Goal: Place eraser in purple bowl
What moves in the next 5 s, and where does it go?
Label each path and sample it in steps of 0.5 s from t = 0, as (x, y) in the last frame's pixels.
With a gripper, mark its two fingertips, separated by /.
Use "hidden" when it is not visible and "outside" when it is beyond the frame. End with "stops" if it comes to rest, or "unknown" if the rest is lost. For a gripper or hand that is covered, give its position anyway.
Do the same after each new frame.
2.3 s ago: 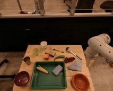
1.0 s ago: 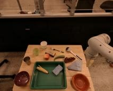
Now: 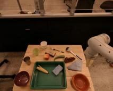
robot's right gripper: (87, 67)/(84, 54) (79, 66)/(77, 53) (68, 60)/(69, 48) (63, 57)/(66, 47) (62, 58)/(65, 48) (62, 58)/(65, 48) (58, 58)/(62, 49) (55, 58)/(59, 49) (53, 59)/(58, 50) (52, 59)/(56, 50) (51, 58)/(55, 50)

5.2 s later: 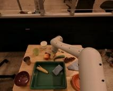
whiteboard eraser: (50, 54) (50, 54) (50, 54) (51, 51) (51, 49) (48, 52) (44, 58) (44, 59) (41, 61) (28, 69) (22, 76)
robot's right gripper: (51, 59)/(55, 51) (51, 59)/(55, 52) (52, 56)/(54, 53) (55, 51)/(55, 51) (55, 50)/(55, 50) (52, 53)/(52, 52) (49, 58)/(49, 57) (49, 58)/(49, 58) (47, 60)/(47, 59) (34, 66)/(34, 65) (29, 72)/(28, 72)

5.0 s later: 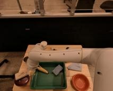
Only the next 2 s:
robot's right gripper: (29, 72)/(28, 72) (28, 75)/(28, 74) (28, 74)/(27, 73) (28, 73)/(28, 72) (29, 73)/(29, 72)

